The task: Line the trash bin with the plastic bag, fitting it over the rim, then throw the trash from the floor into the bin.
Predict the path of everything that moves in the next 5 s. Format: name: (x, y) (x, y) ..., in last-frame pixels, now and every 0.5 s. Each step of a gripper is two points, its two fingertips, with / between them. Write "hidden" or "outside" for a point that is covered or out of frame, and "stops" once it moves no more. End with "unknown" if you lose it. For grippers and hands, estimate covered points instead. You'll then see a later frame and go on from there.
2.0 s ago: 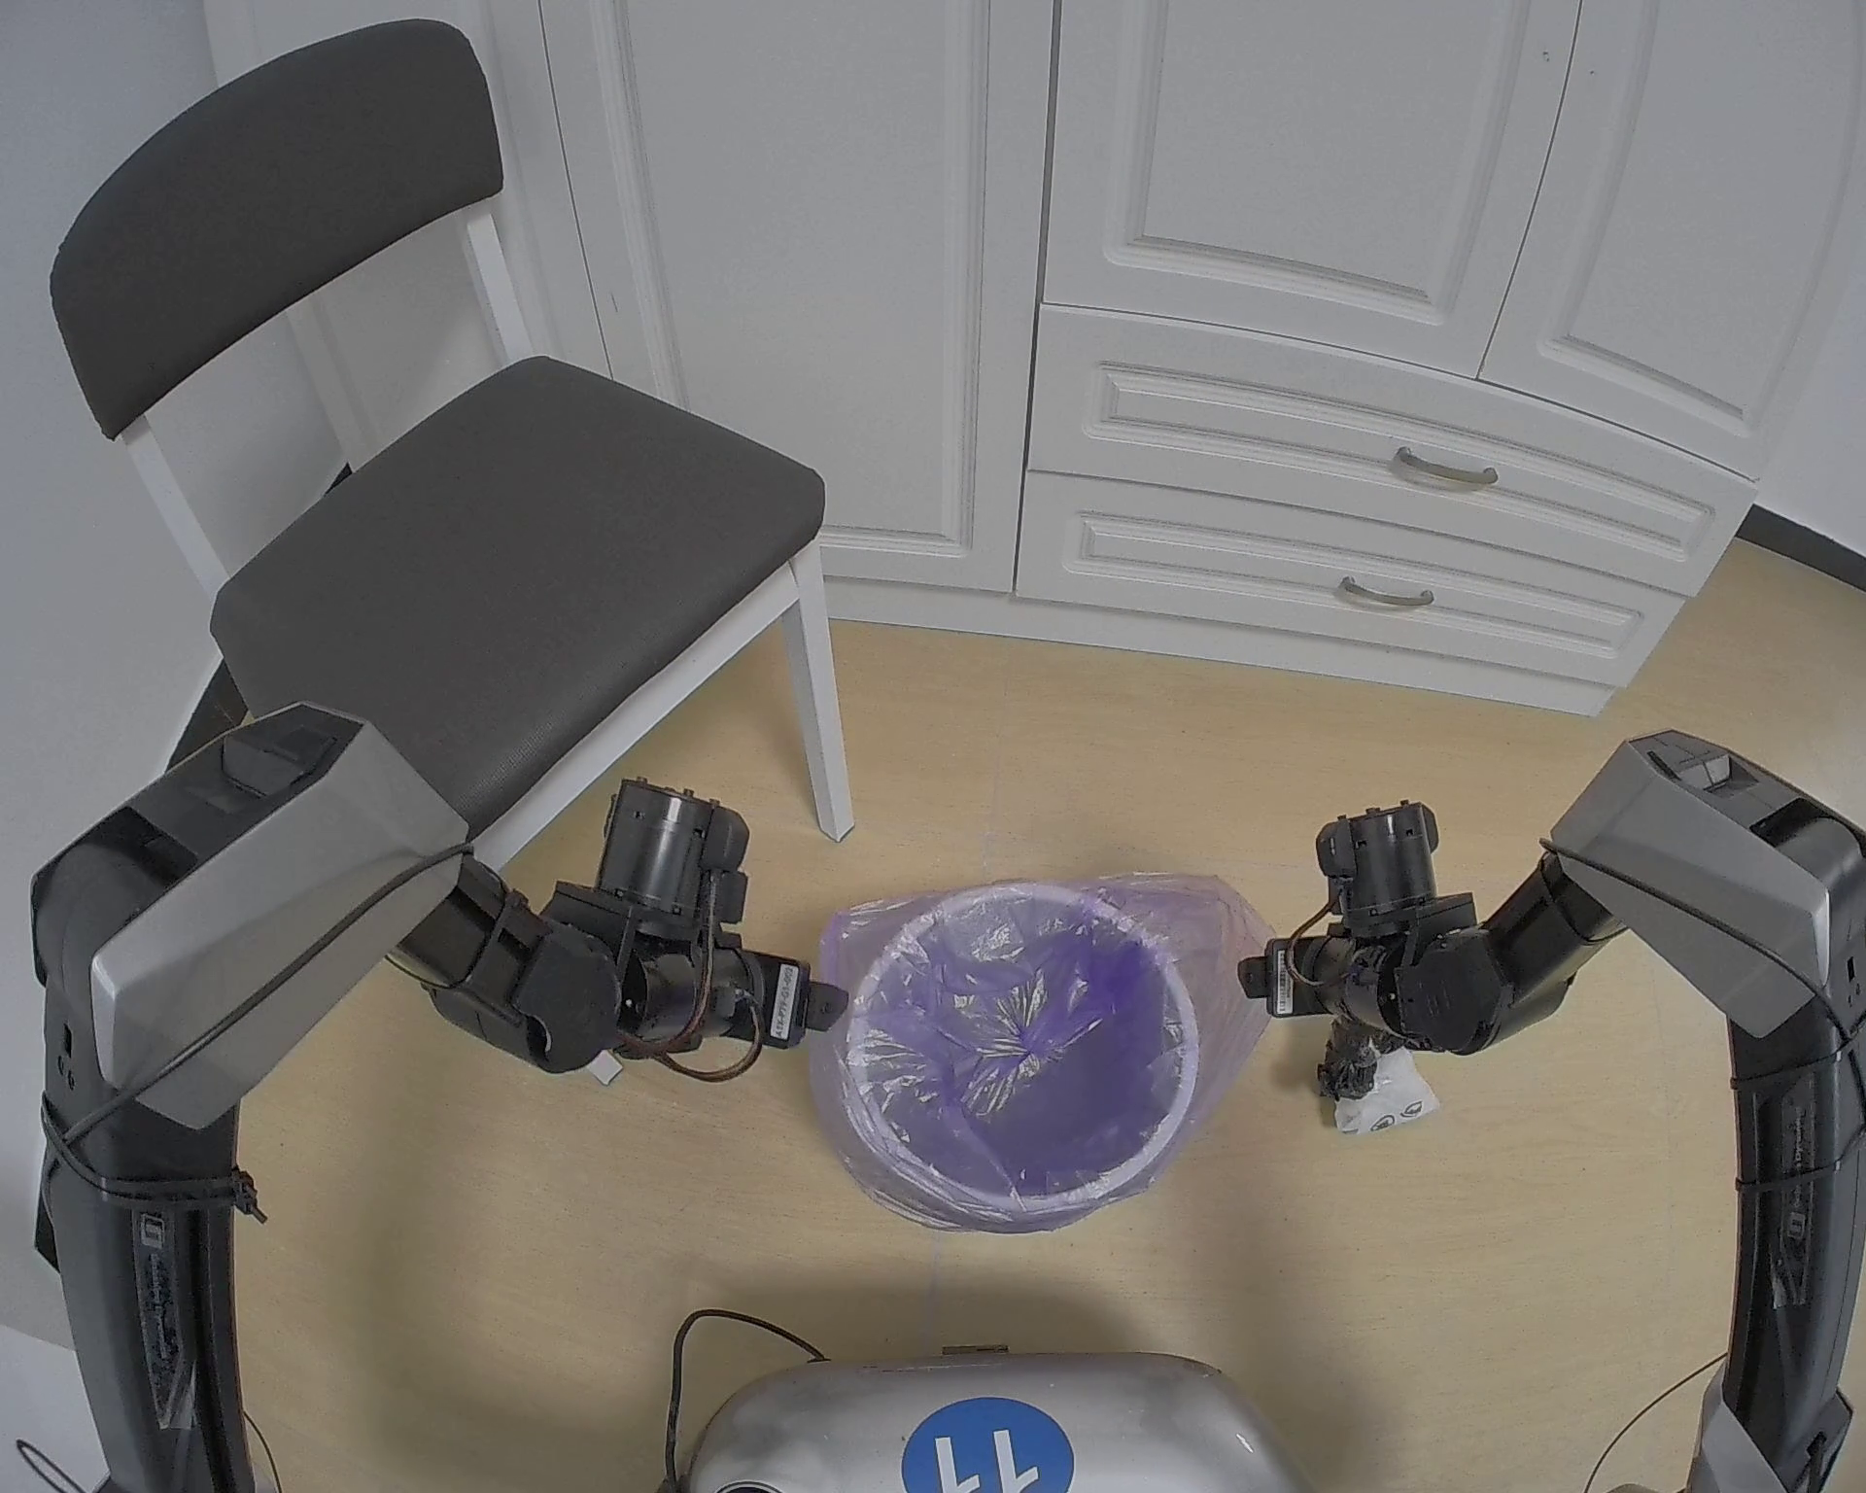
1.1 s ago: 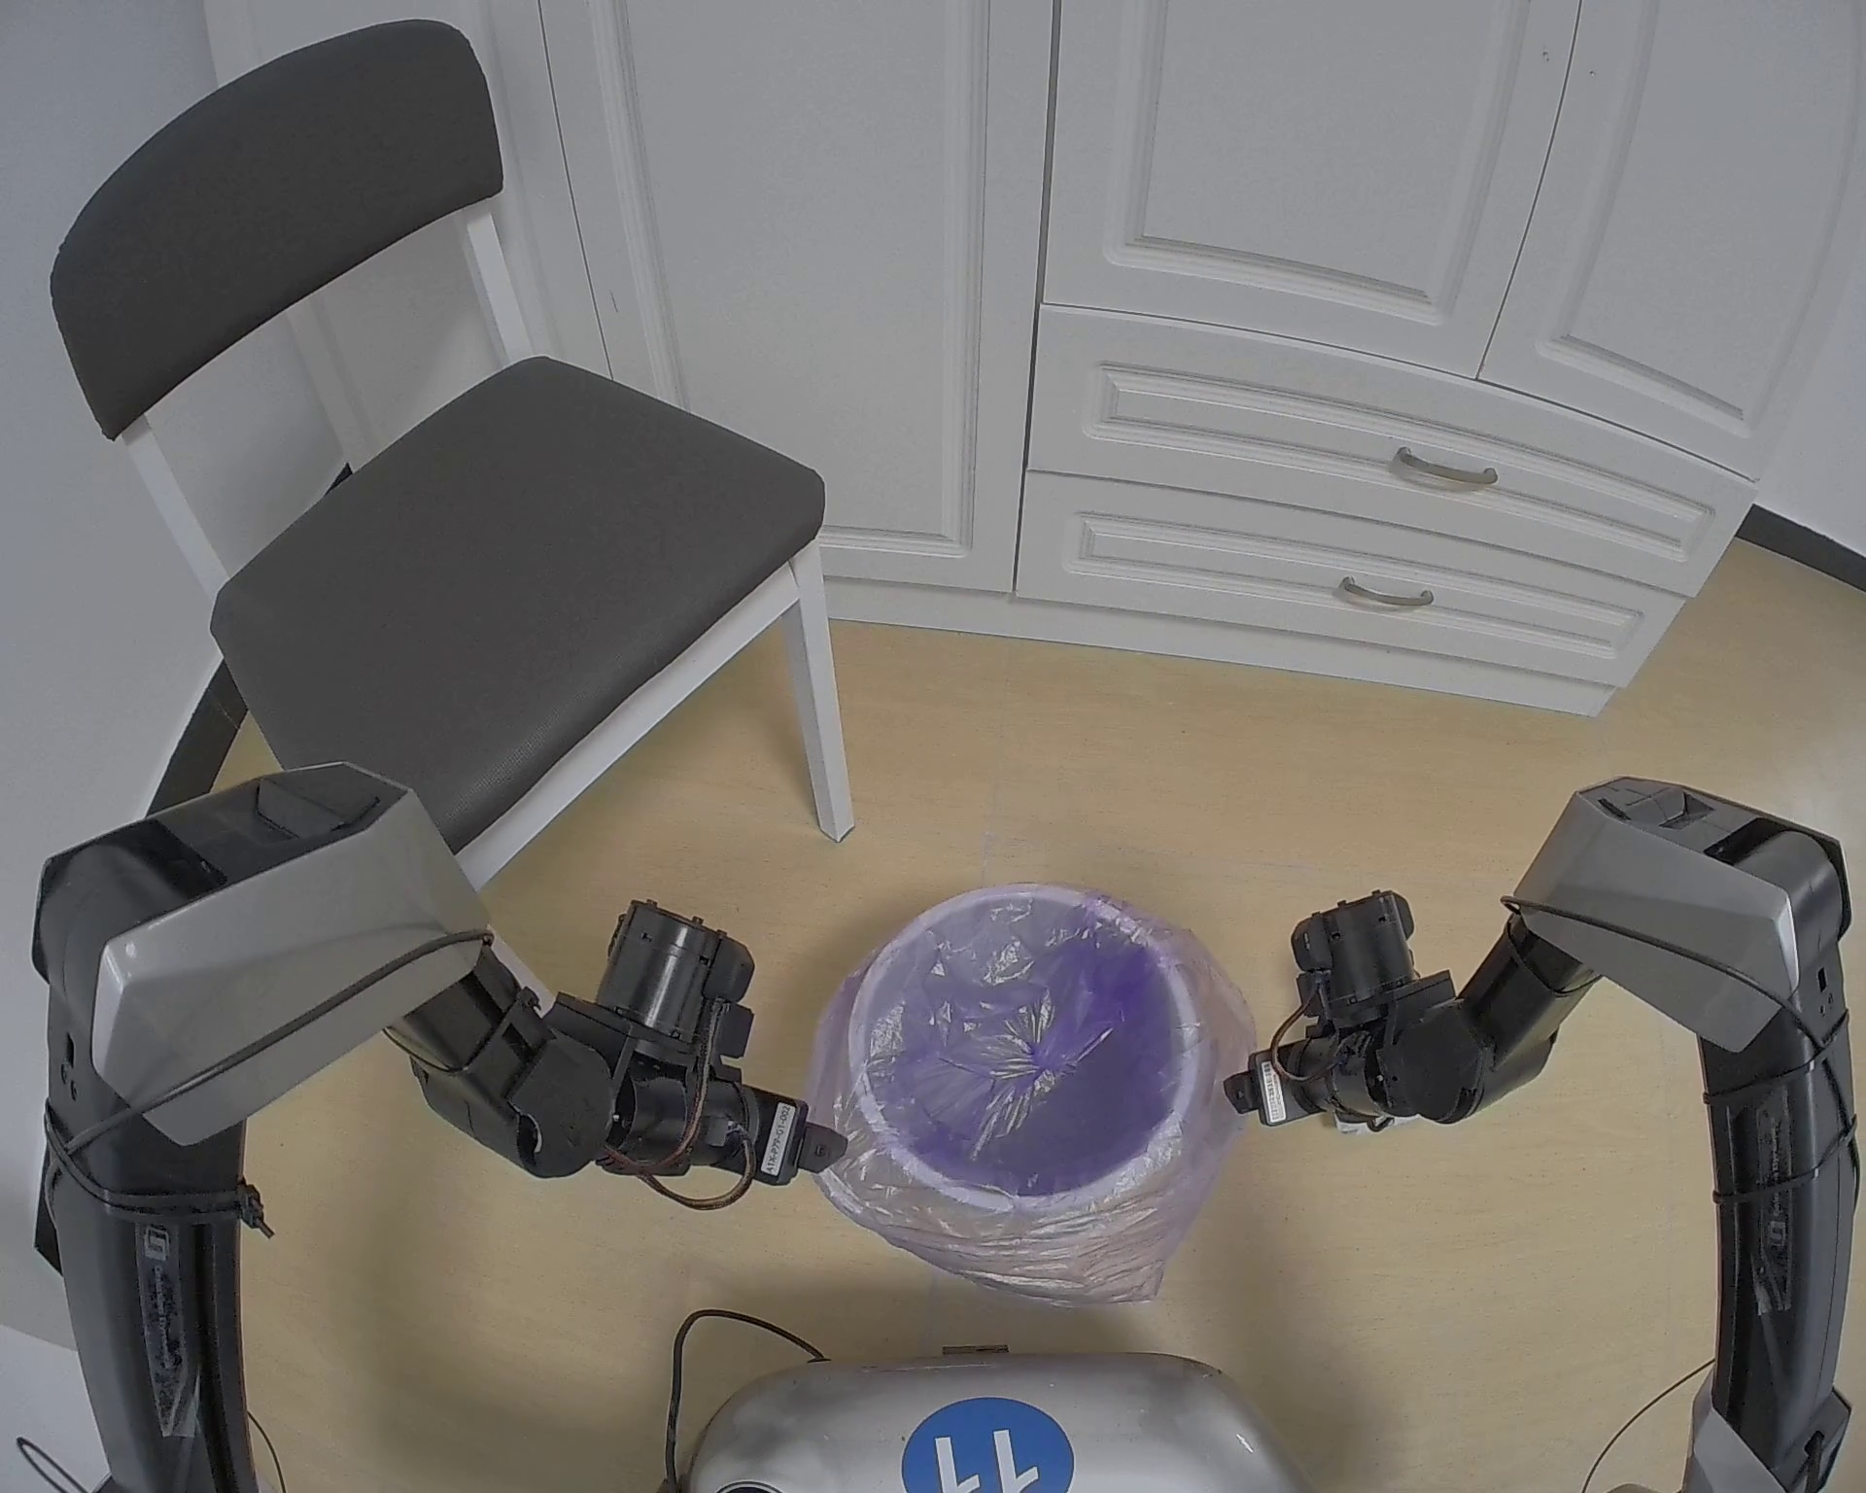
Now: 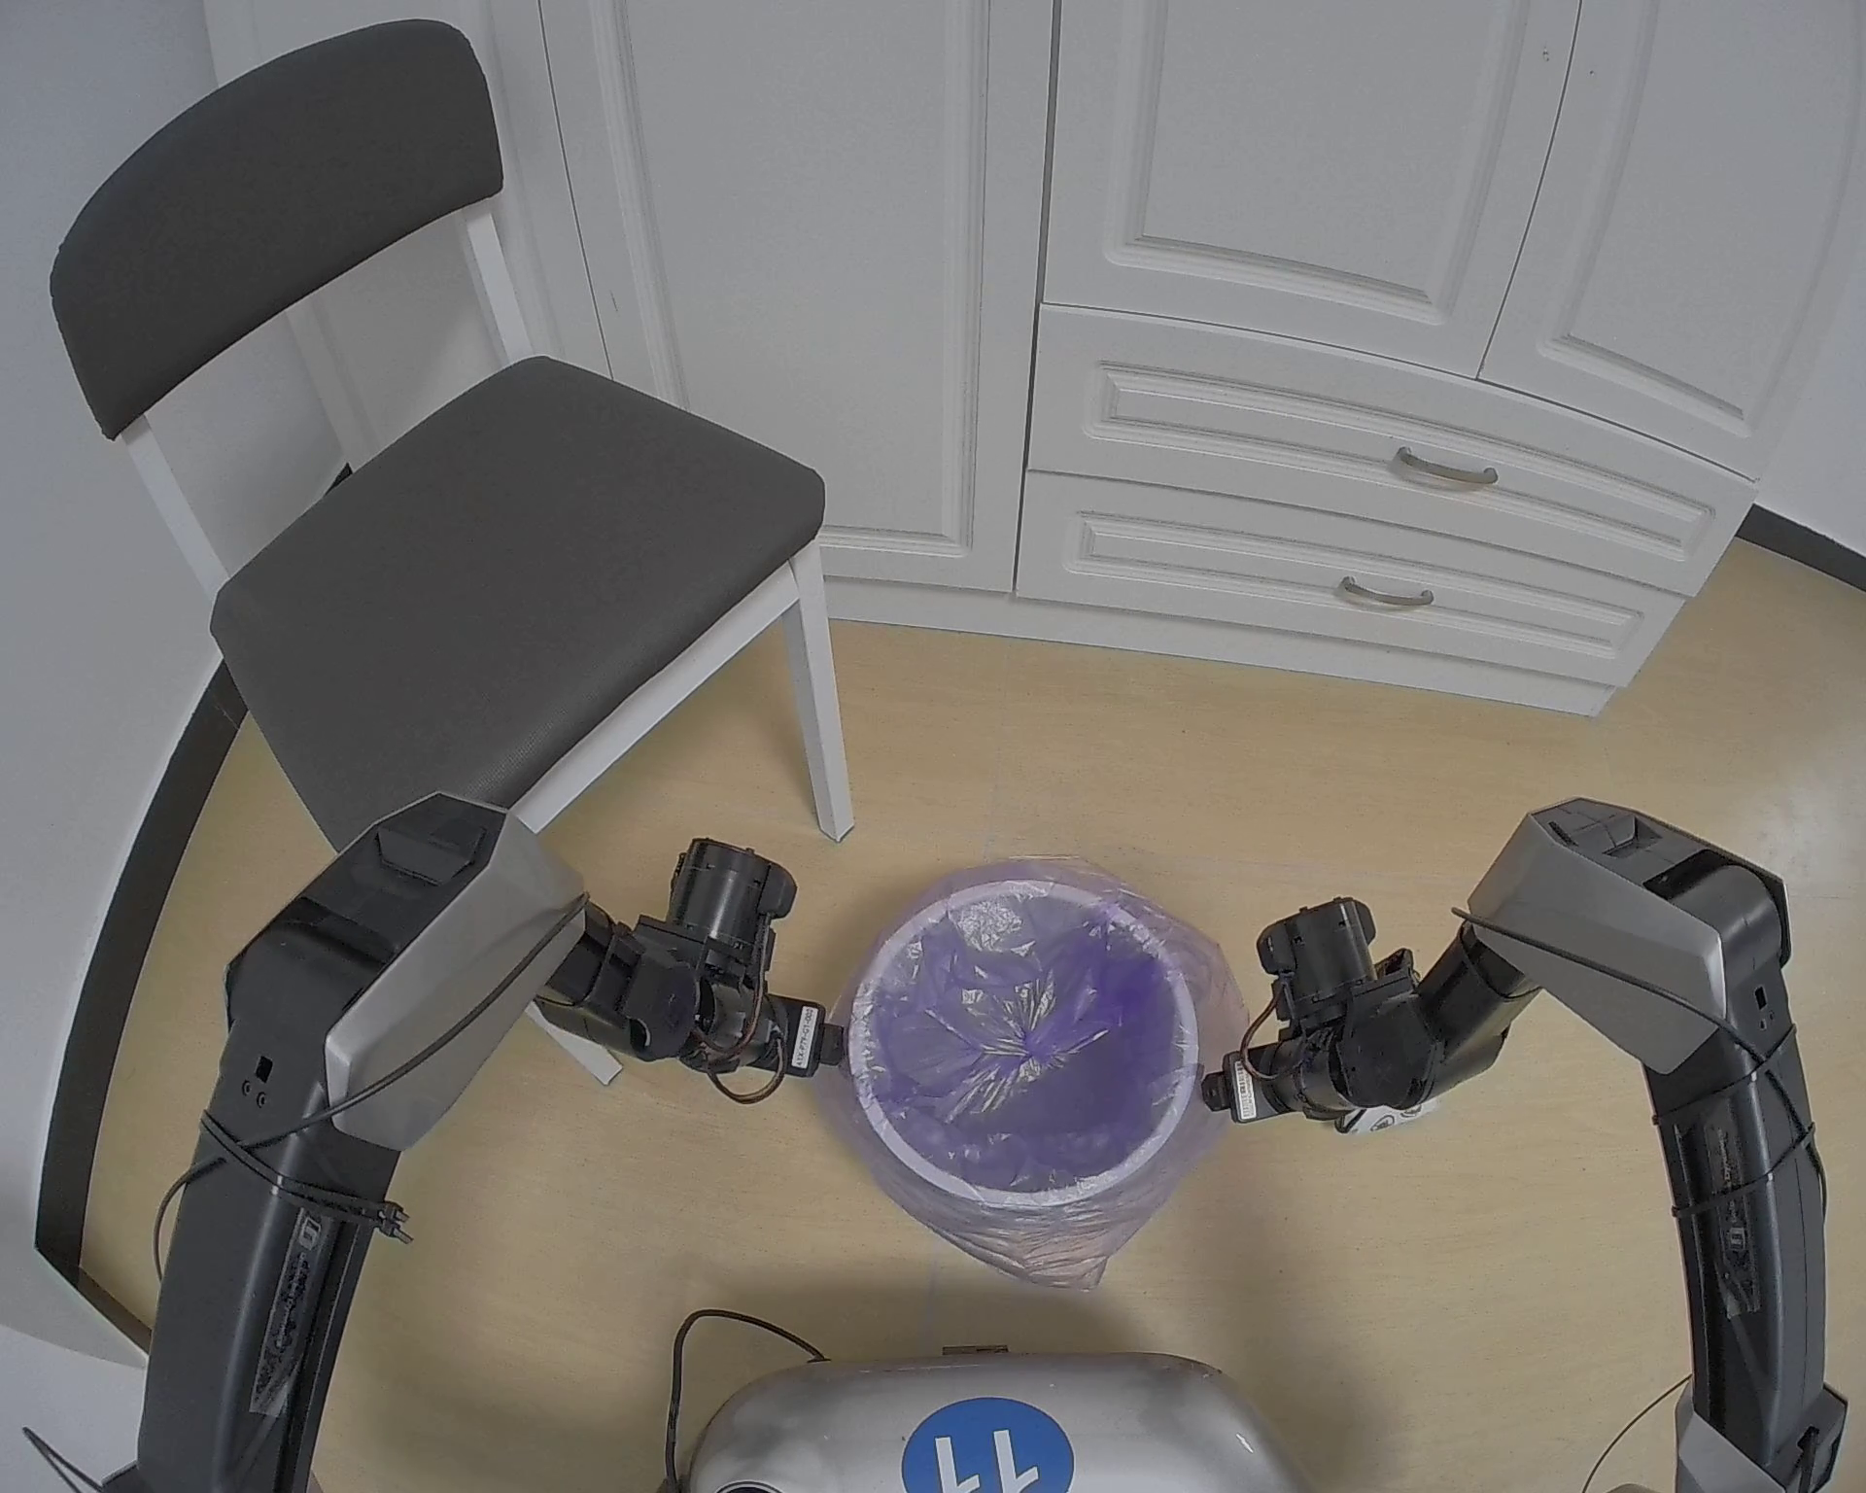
robot's left gripper: (719, 1020)/(836, 1043) (727, 1021)/(842, 1045) (696, 1042)/(816, 1070) (658, 1030)/(782, 1056) (640, 1016)/(767, 1042) (634, 1009)/(762, 1032) (641, 1010)/(769, 1032) (707, 998)/(832, 1023) (737, 987)/(852, 1019) (718, 1004)/(817, 1040) (757, 941)/(864, 950)
robot's right gripper: (1214, 1091)/(1324, 1065) (1190, 1066)/(1299, 1042) (1190, 1092)/(1300, 1068) (1235, 1034)/(1350, 1012) (1216, 992)/(1322, 971) (1196, 1030)/(1291, 1002) (1197, 1018)/(1293, 998) (1225, 944)/(1327, 925) (1257, 858)/(1365, 841) (1264, 845)/(1372, 828) (1247, 895)/(1353, 867)

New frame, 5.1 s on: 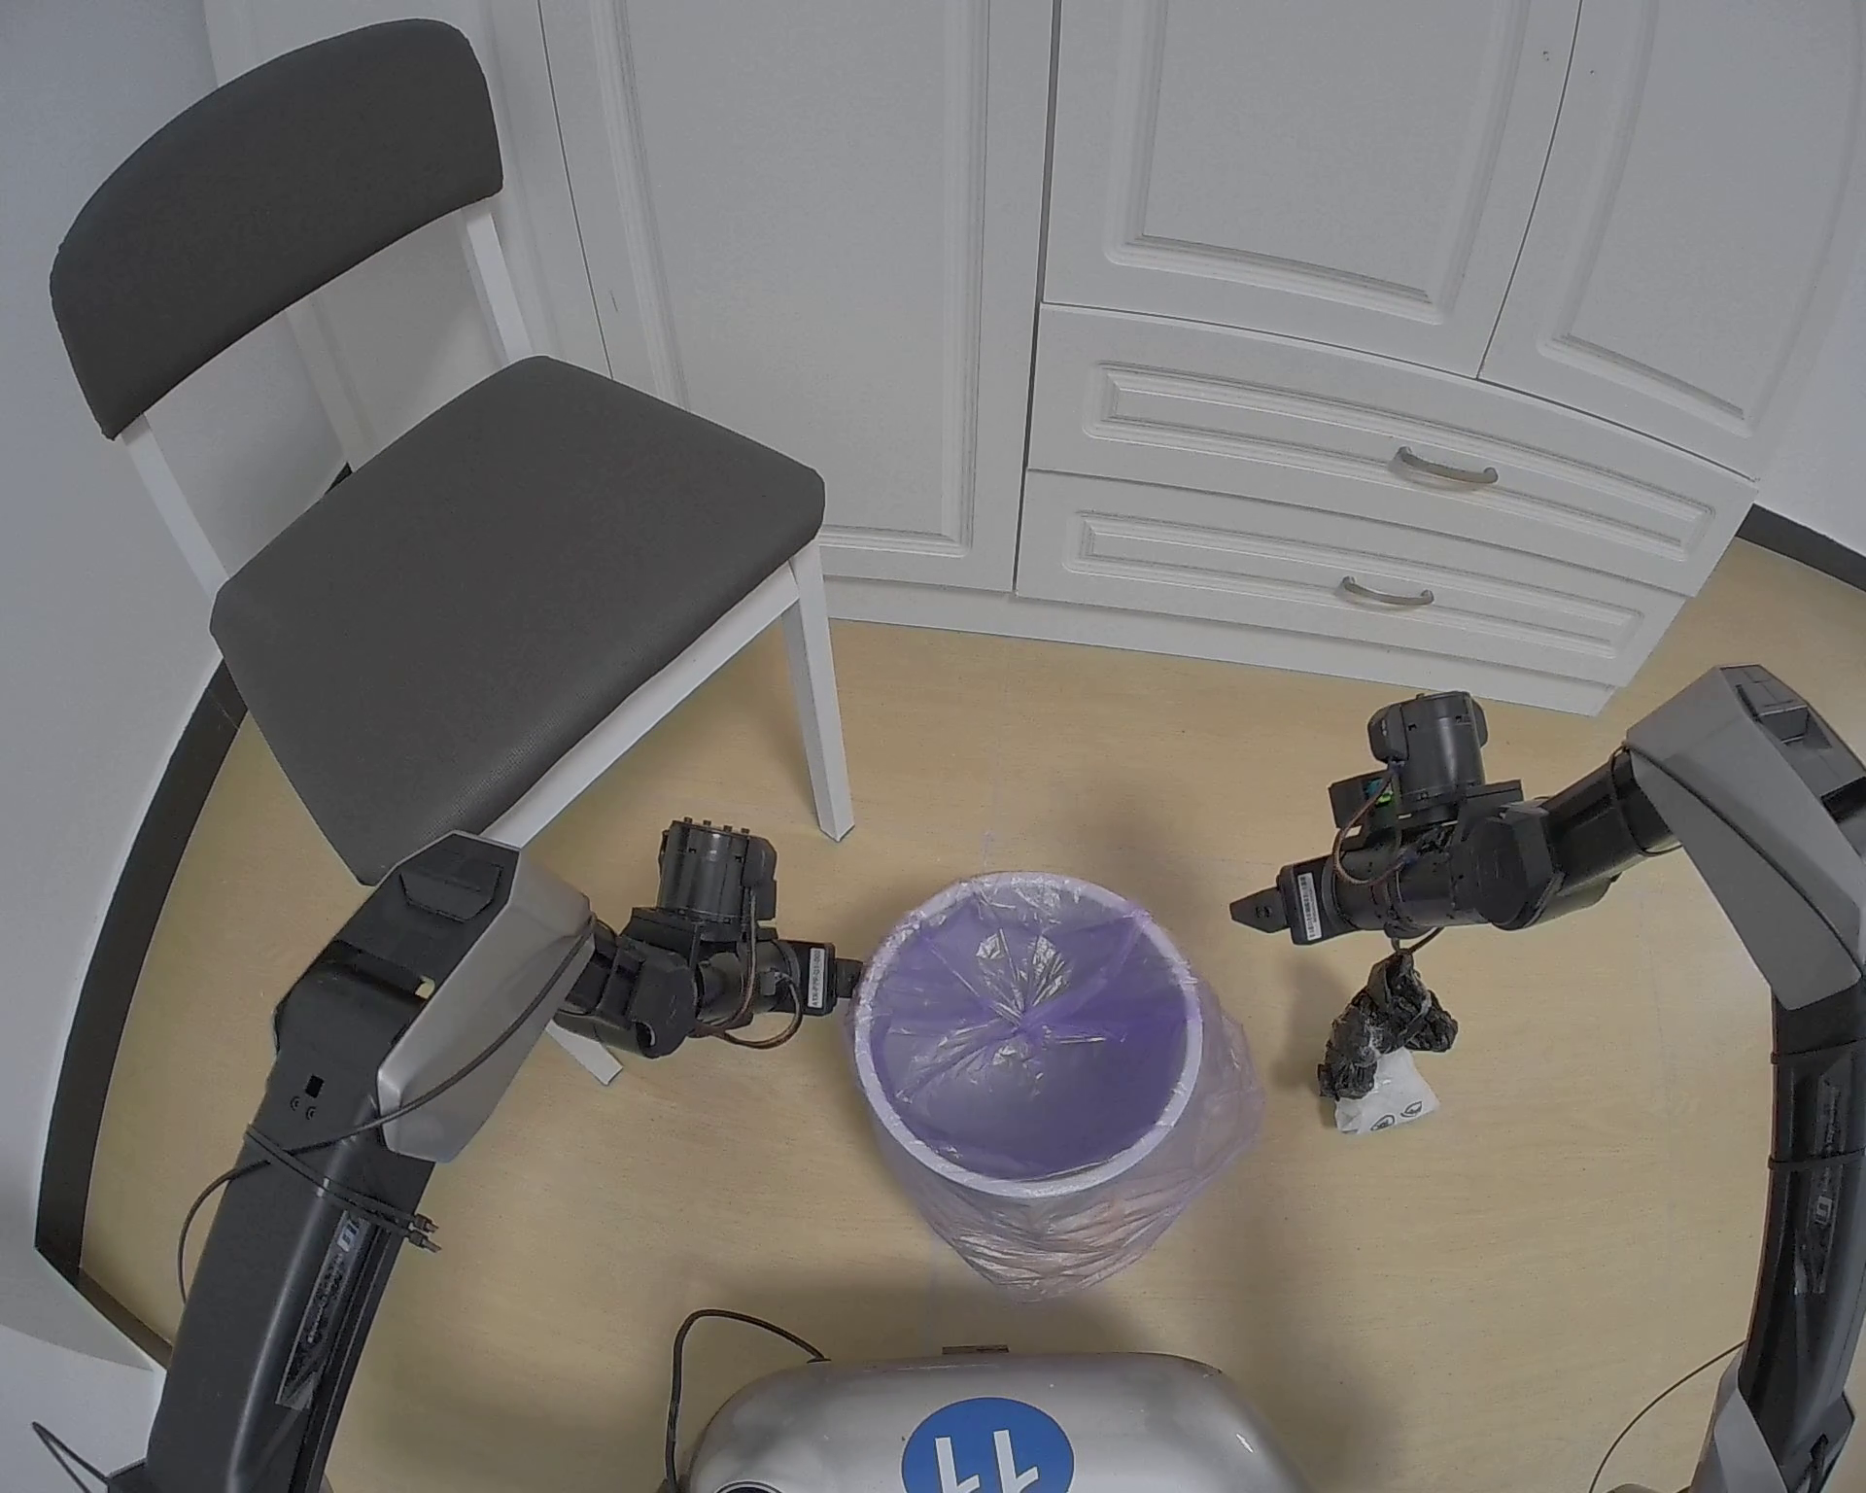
robot's left gripper: (754, 955)/(862, 964) (644, 983)/(762, 992) (582, 916)/(709, 920) (558, 905)/(687, 907) (531, 920)/(659, 921) (526, 905)/(653, 904) (531, 897)/(660, 895) (567, 930)/(703, 937) (589, 949)/(737, 969) (577, 969)/(734, 987) (485, 834)/(646, 837)
robot's right gripper: (1240, 913)/(1345, 883) (1201, 986)/(1297, 955) (1183, 1034)/(1273, 1010) (1248, 1032)/(1338, 985) (1233, 1097)/(1303, 1022) (1177, 1029)/(1263, 988) (1185, 1040)/(1271, 1009) (1182, 1053)/(1267, 1024) (1267, 1012)/(1355, 968) (1247, 934)/(1364, 871) (1111, 958)/(1207, 835)

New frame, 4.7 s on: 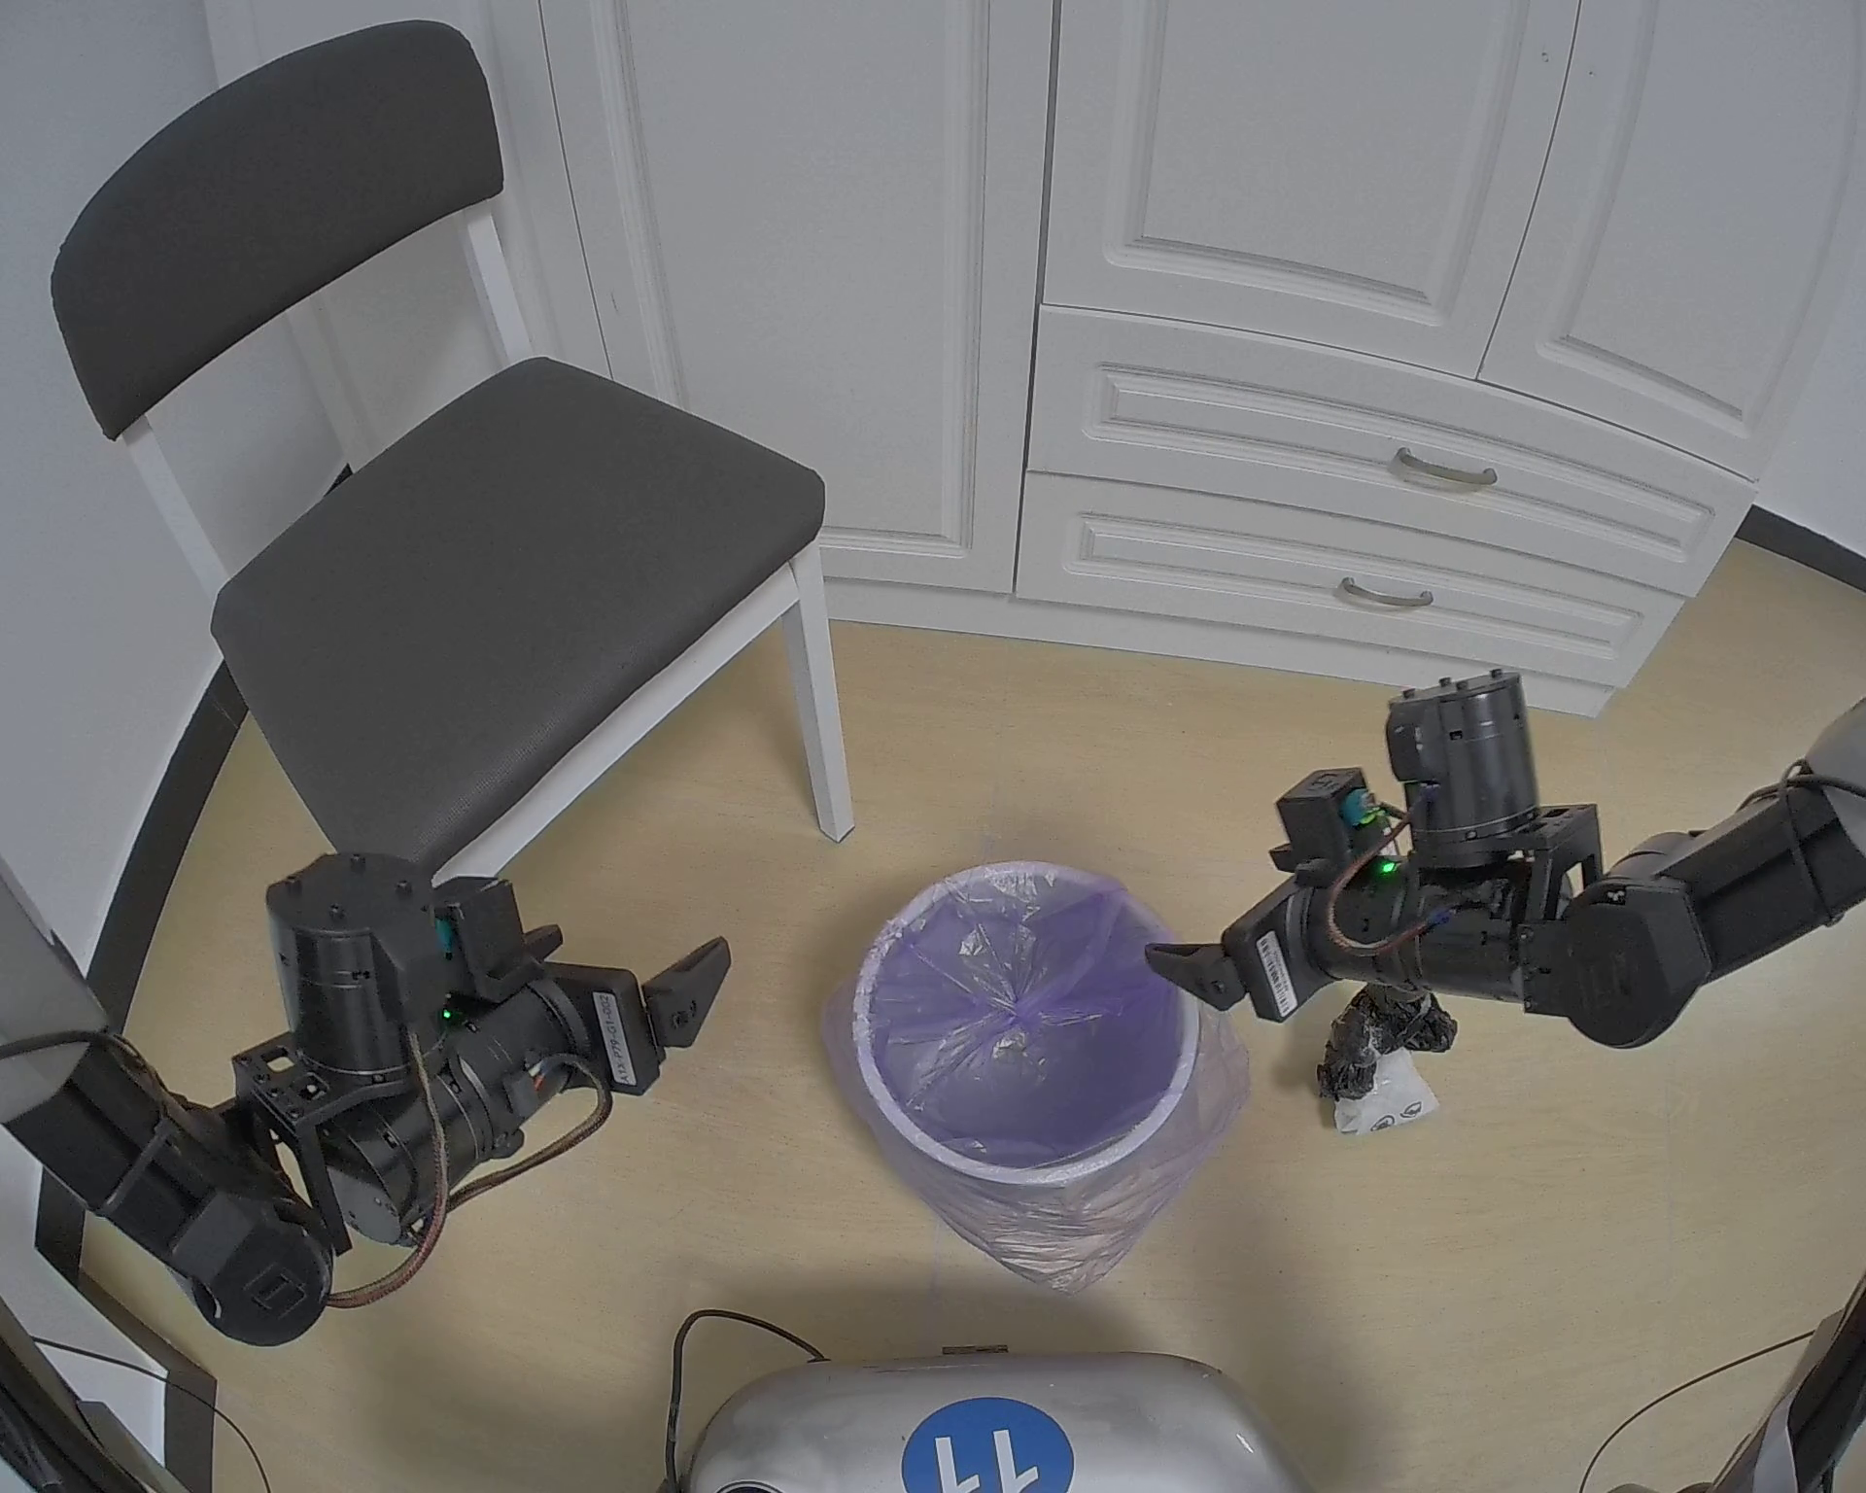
robot's left gripper: (555, 934)/(714, 944) (444, 792)/(603, 792) (405, 767)/(561, 762) (411, 767)/(567, 764) (420, 767)/(578, 766) (420, 768)/(578, 767) (411, 760)/(568, 757) (401, 753)/(558, 748) (390, 746)/(545, 739) (394, 750)/(549, 744) (396, 751)/(556, 753)
robot's right gripper: (1156, 953)/(1274, 861) (1082, 939)/(1174, 821) (1054, 935)/(1141, 832) (1059, 887)/(1149, 798) (1070, 894)/(1161, 808) (1026, 986)/(1115, 875) (977, 1053)/(1059, 936) (980, 1063)/(1055, 957) (987, 1066)/(1061, 966) (1011, 1061)/(1095, 956) (1109, 966)/(1232, 837)

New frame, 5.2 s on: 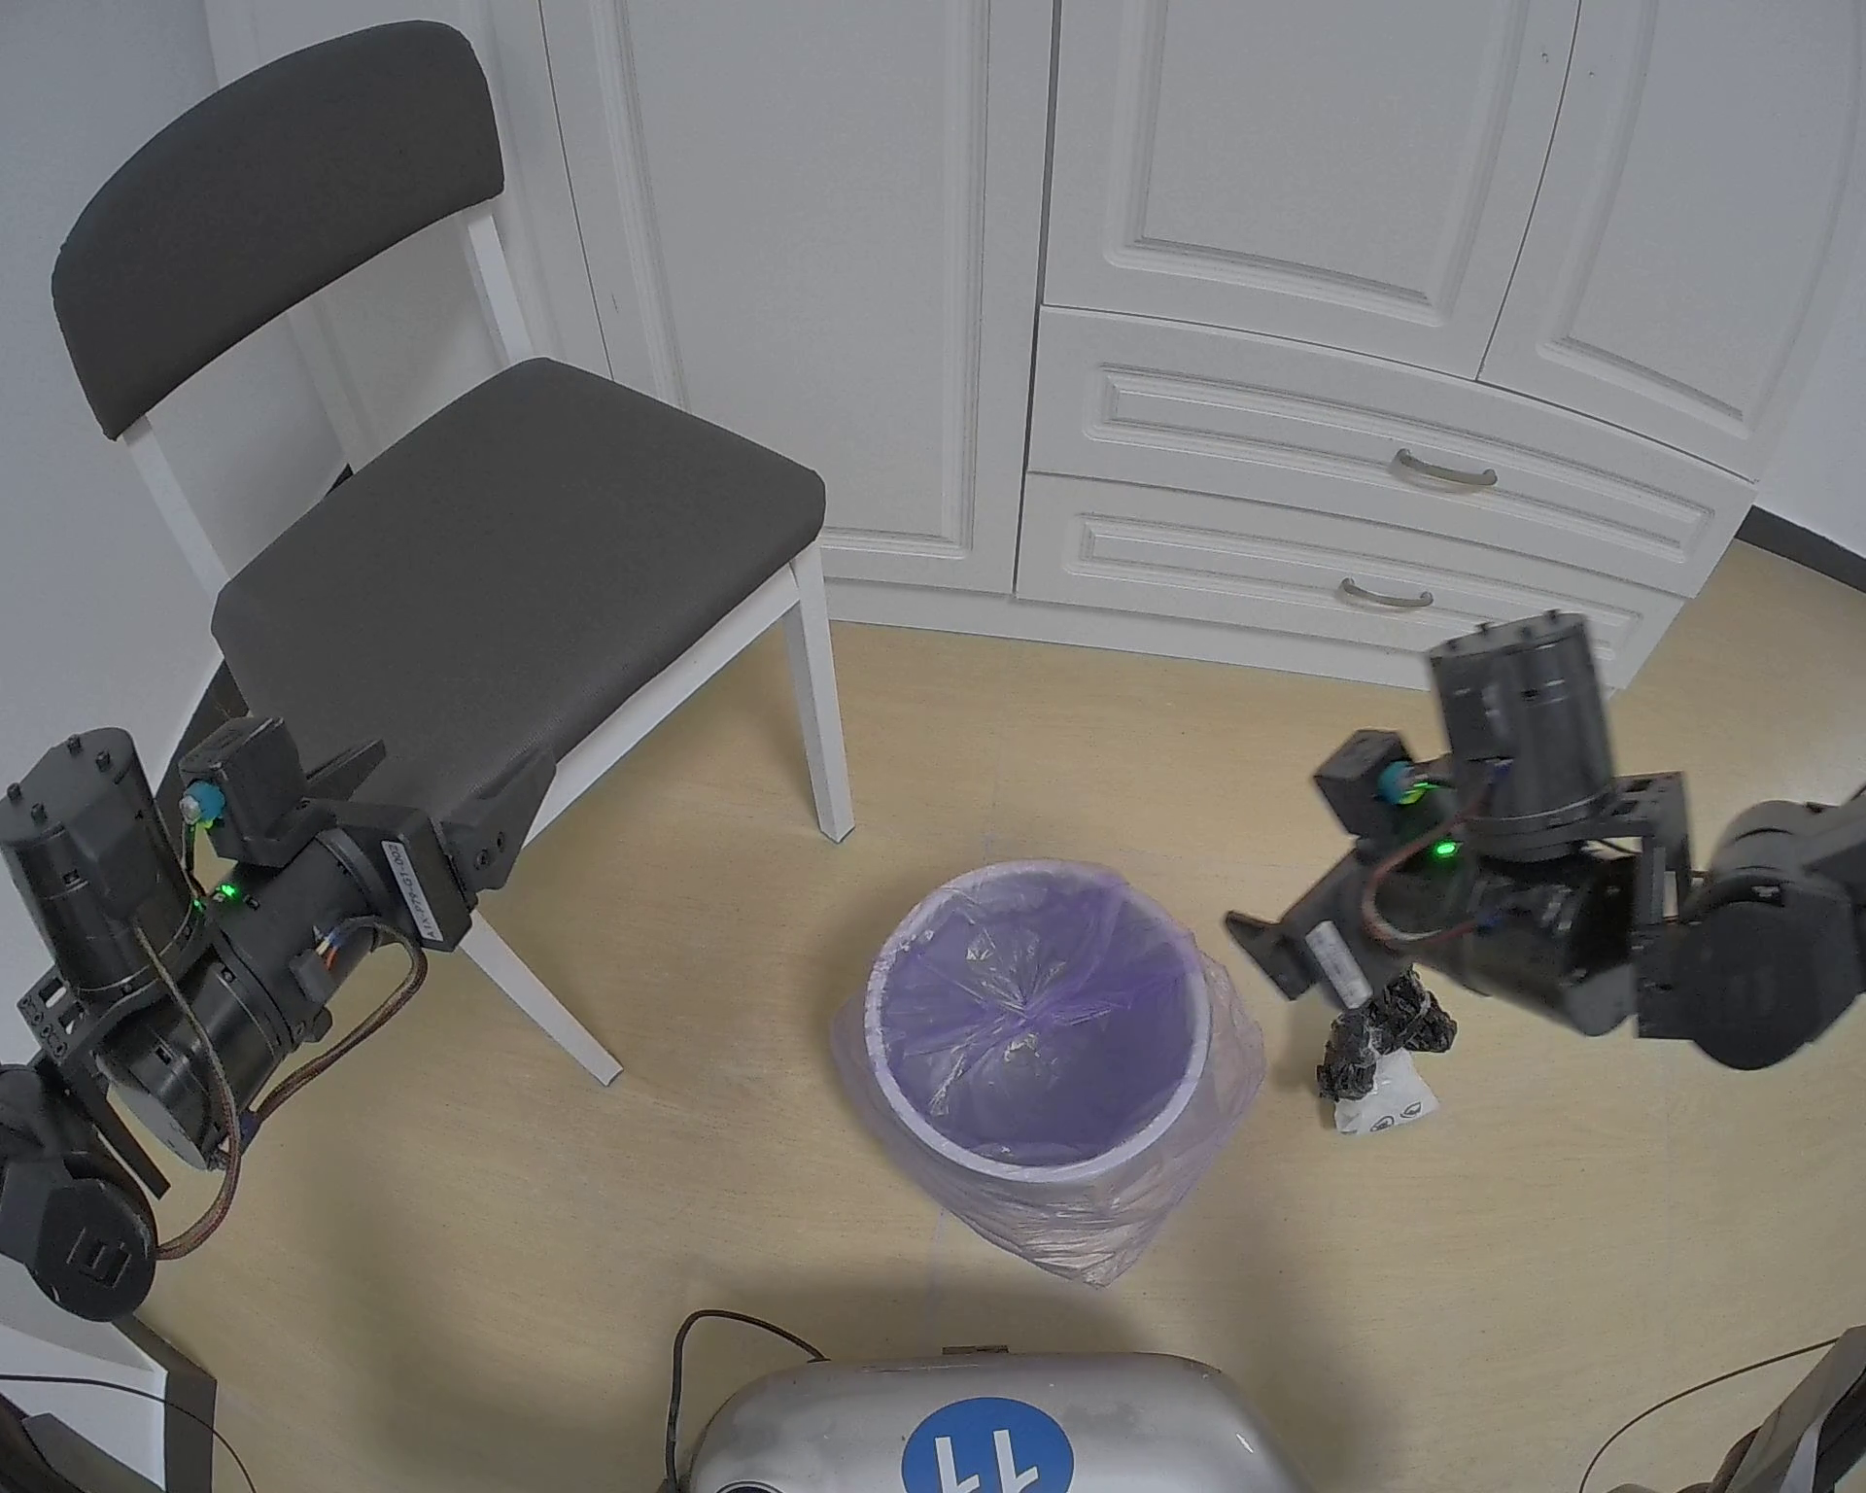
robot's left gripper: (378, 748)/(538, 751) (330, 728)/(487, 725) (324, 769)/(477, 765) (350, 806)/(500, 805) (352, 814)/(503, 814) stops
robot's right gripper: (1244, 916)/(1378, 790) (1544, 821)/(1671, 799) (1537, 806)/(1651, 814) (1462, 820)/(1574, 818) (1485, 793)/(1600, 817) (1466, 844)/(1565, 866) (1430, 934)/(1528, 946) (1383, 984)/(1480, 995) (1360, 1003)/(1451, 1027) (1354, 1020)/(1444, 1043) (1400, 1045)/(1409, 1047)

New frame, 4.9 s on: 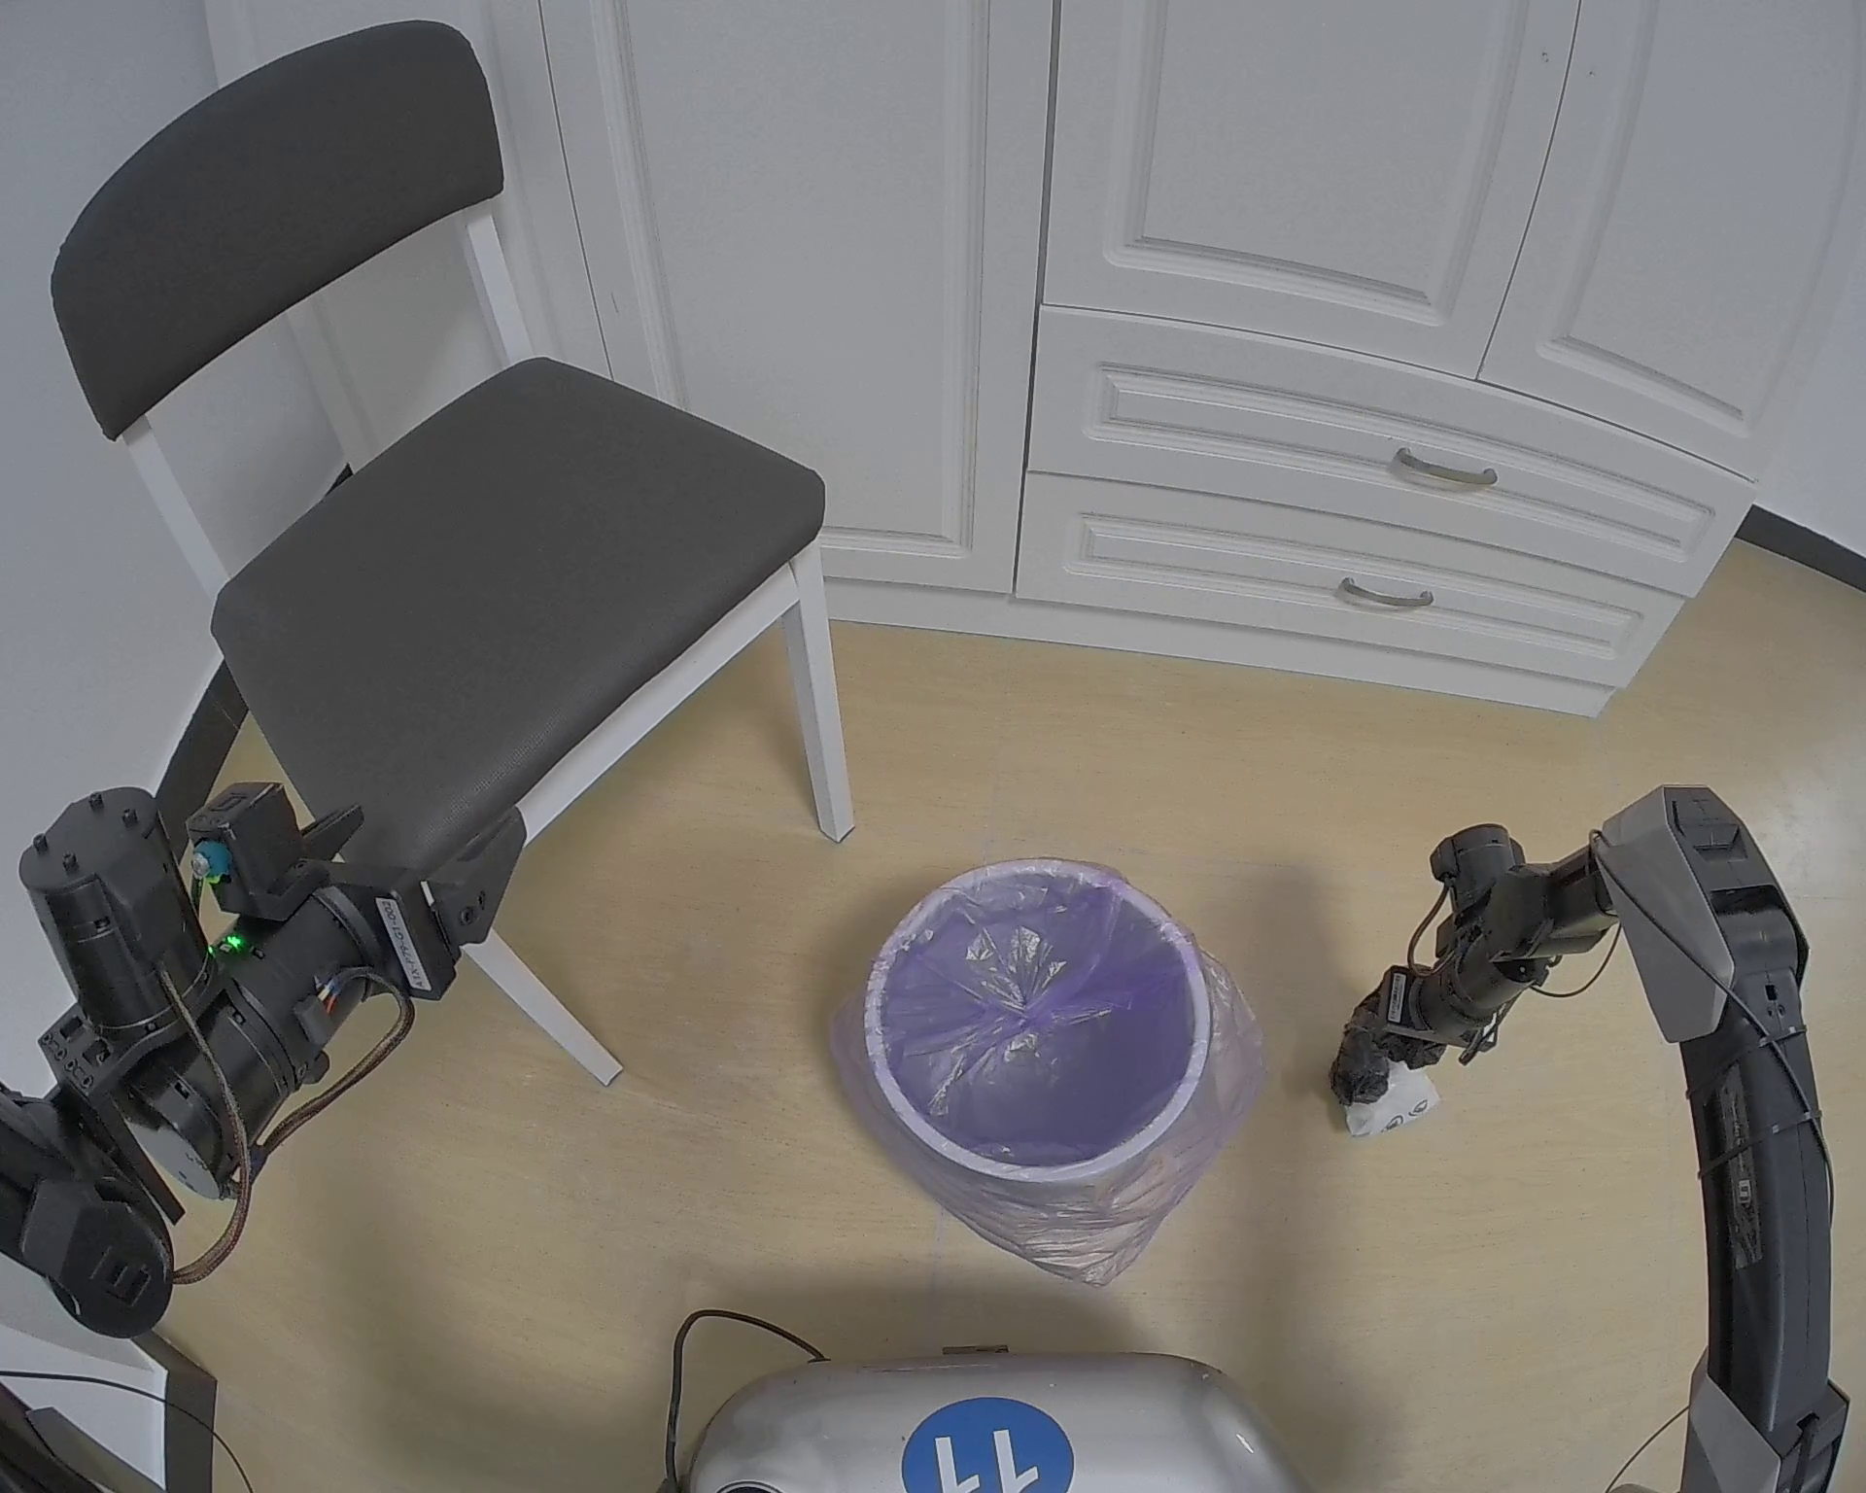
crumpled black and white trash: (1388, 1061) (1408, 908) (1358, 790) (1184, 818) (1062, 949) (1062, 1015) (1057, 1056) (1040, 1056) (1017, 1038) (1049, 1042) (1045, 1055)
robot's left gripper: (356, 813)/(510, 817) (353, 807)/(507, 811) (328, 768)/(484, 769) (259, 676)/(411, 662) (213, 636)/(362, 617) stops
robot's right gripper: (1386, 1039)/(1420, 1046) (1432, 949)/(1438, 950) (1433, 720)/(1440, 722) (1232, 907)/(1241, 903) (1095, 969)/(1104, 966) (1083, 1040)/(1091, 1038) (1103, 1073)/(1110, 1072) (1021, 1039)/(1028, 1039) (1047, 1051)/(1055, 1050) (1064, 1050)/(1071, 1049) (1058, 1070)/(1065, 1070)

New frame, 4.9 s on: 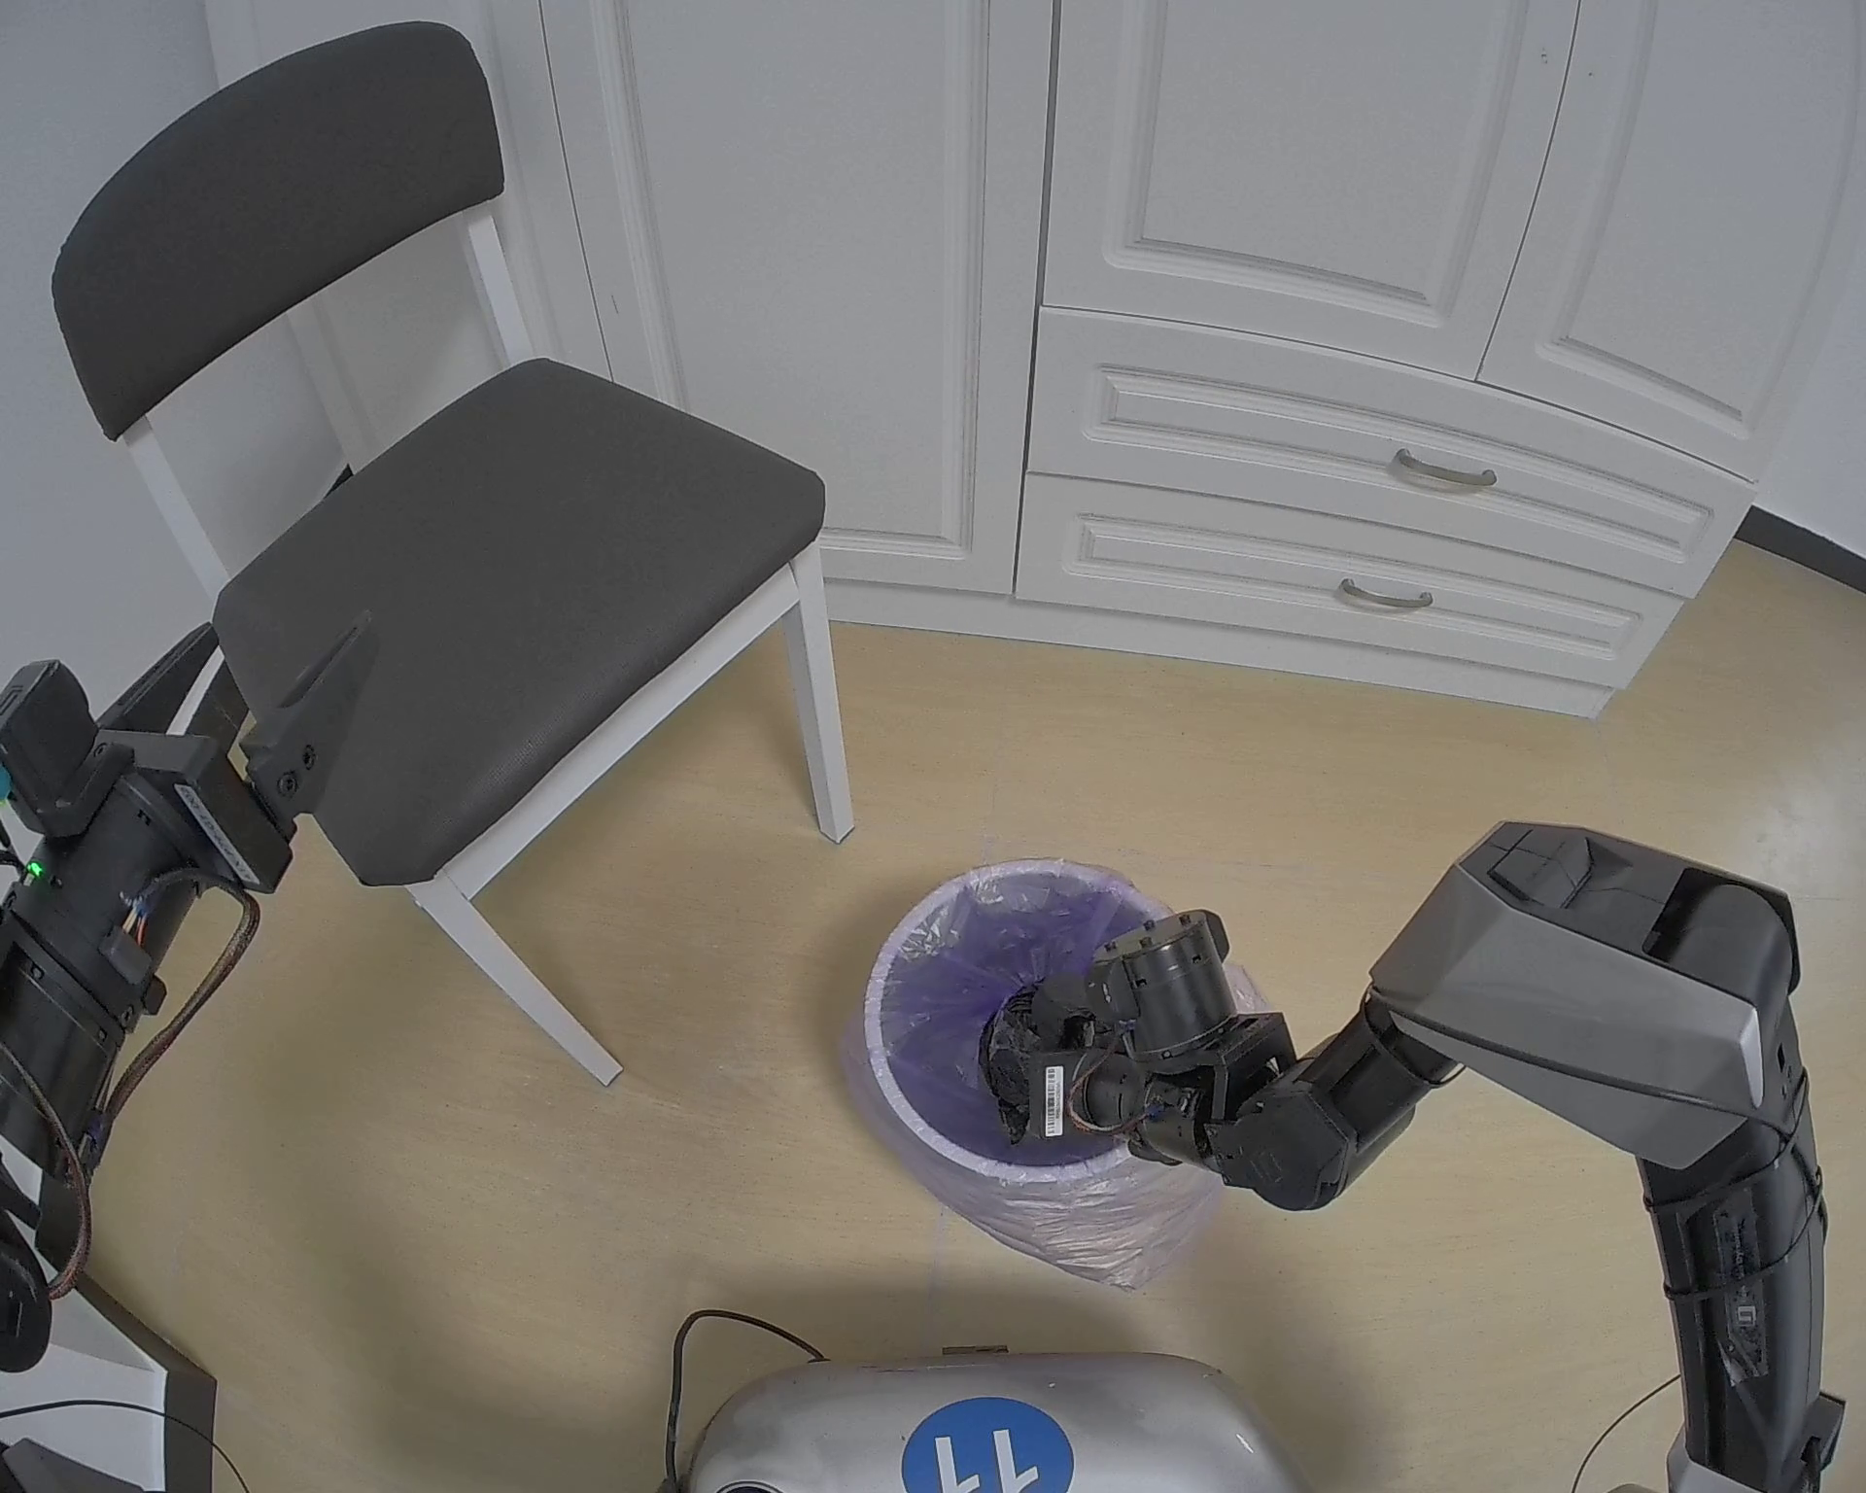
robot's left gripper: (209, 636)/(361, 624) (208, 638)/(360, 626) (207, 638)/(359, 626) (236, 685)/(390, 682) (246, 755)/(394, 754) (204, 759)/(348, 762) (56, 625)/(194, 607) outside outside outside (25, 1228)/(133, 1253)
robot's right gripper: (1058, 1069)/(1065, 1068) (999, 1056)/(1121, 1045) (1012, 995)/(1149, 983) (1115, 836)/(1273, 817) (1397, 774)/(1537, 757) (1576, 721)/(1703, 715) (1853, 559)/outside outside outside (1785, 1226)/outside (1728, 1283)/(1831, 1201)

